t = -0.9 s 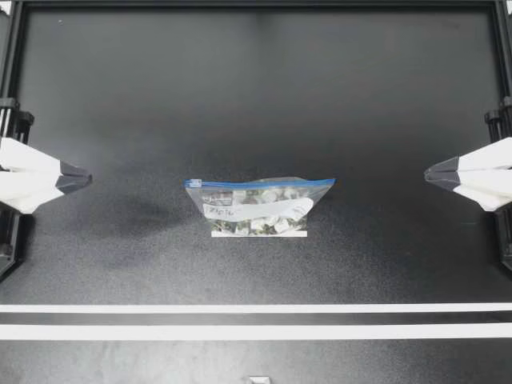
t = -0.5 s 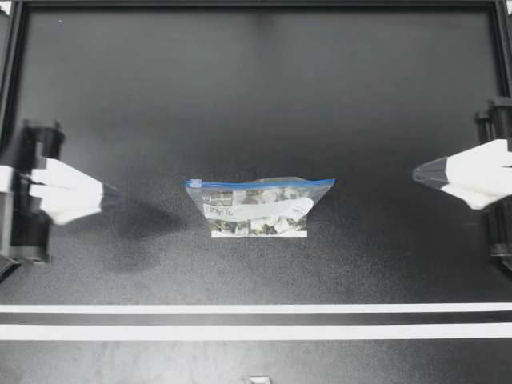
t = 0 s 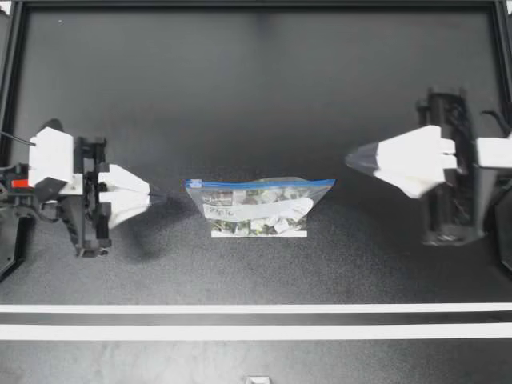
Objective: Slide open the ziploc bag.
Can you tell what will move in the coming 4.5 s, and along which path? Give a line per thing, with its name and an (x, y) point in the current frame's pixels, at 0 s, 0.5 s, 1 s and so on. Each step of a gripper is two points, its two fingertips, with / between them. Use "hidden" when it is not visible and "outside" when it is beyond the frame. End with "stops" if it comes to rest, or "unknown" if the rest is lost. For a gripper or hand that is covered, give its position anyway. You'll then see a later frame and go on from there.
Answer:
robot's left gripper: (157, 182)/(158, 191) (180, 166)/(184, 201) (187, 165)/(191, 199) (190, 181)/(191, 182) (190, 183)/(190, 183) (189, 182)/(189, 182) (185, 180)/(185, 180) (182, 182)/(182, 182) (179, 181)/(179, 181) (183, 172)/(186, 199)
robot's right gripper: (363, 156)/(363, 156) (275, 161)/(276, 129) (210, 191)/(211, 151) (208, 205)/(208, 162) (208, 199)/(209, 170) (214, 189)/(214, 181) (251, 189)/(251, 182) (317, 194)/(317, 186) (333, 191)/(333, 183) (335, 203)/(335, 174)

